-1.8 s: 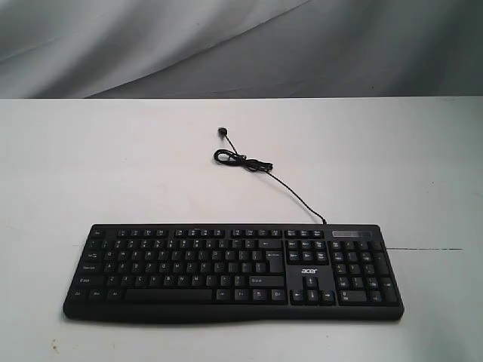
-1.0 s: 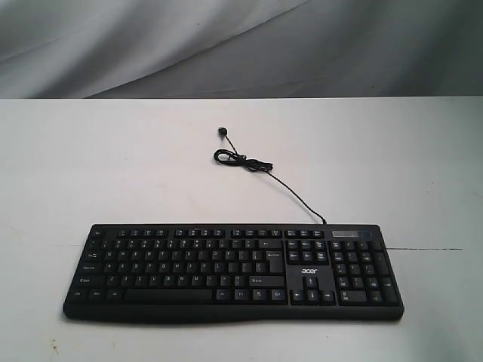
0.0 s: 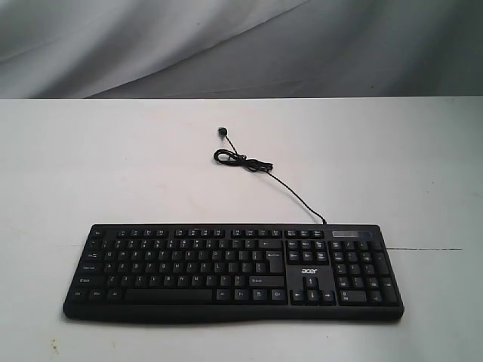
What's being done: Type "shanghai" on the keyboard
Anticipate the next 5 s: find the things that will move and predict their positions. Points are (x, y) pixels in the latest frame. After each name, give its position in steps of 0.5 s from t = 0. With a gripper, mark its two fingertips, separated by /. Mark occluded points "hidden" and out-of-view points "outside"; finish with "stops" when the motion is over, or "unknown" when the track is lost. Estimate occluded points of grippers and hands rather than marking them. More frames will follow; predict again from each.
robot's right gripper: outside (432, 195)/(432, 195) (206, 190)/(206, 190) (107, 221)/(107, 221) (108, 241)/(108, 241) (104, 252)/(104, 252) (107, 260)/(107, 260) (111, 267)/(111, 267) (112, 269)/(112, 269) (113, 255)/(113, 255) (172, 259)/(172, 259)

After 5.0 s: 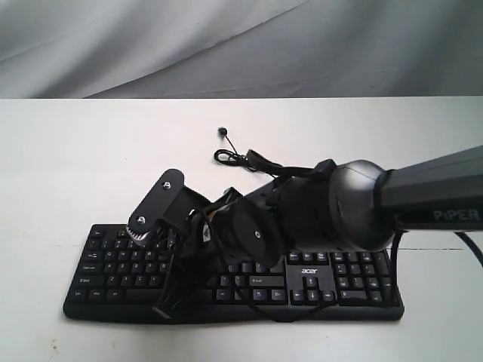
robot's right gripper: (172, 259)/(172, 259) (169, 257)/(169, 257) (168, 265)/(168, 265) (168, 265)/(168, 265) (165, 259)/(165, 259) (99, 251)/(99, 251) (96, 261)/(96, 261) (99, 268)/(99, 268) (96, 260)/(96, 260) (156, 264)/(156, 264) (175, 275)/(175, 275)

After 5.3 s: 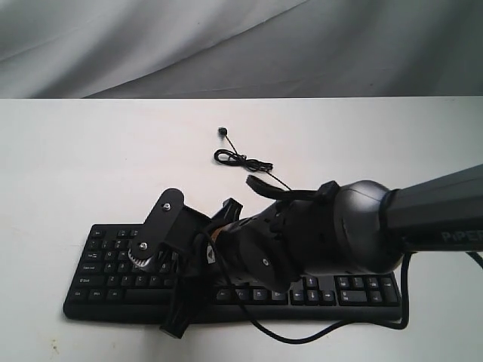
robot's right gripper: (175, 272)/(175, 272) (174, 272)/(174, 272) (175, 275)/(175, 275) (177, 279)/(177, 279) (154, 258)/(154, 258) (155, 260)/(155, 260) (158, 267)/(158, 267) (161, 249)/(161, 249) (170, 260)/(170, 260) (171, 259)/(171, 259) (172, 263)/(172, 263)

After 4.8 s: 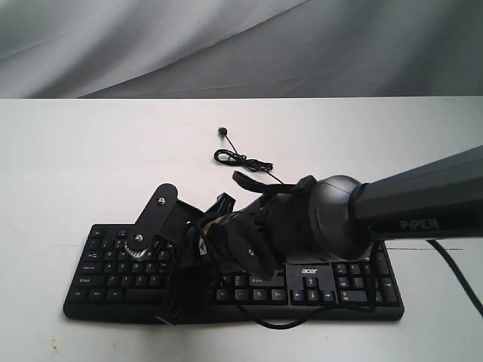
robot's right gripper: (172, 263)/(172, 263) (173, 266)/(173, 266) (165, 249)/(165, 249) (102, 237)/(102, 237) (96, 262)/(96, 262) (100, 269)/(100, 269) (103, 244)/(103, 244) (192, 244)/(192, 244) (193, 248)/(193, 248) (191, 245)/(191, 245) (196, 241)/(196, 241)

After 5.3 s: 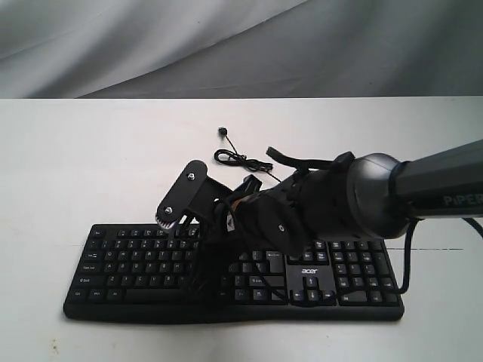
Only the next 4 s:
robot's right gripper: (197, 241)/(197, 241) (197, 246)/(197, 246) (222, 202)/(222, 202) (376, 238)/(376, 238) outside outside outside outside outside

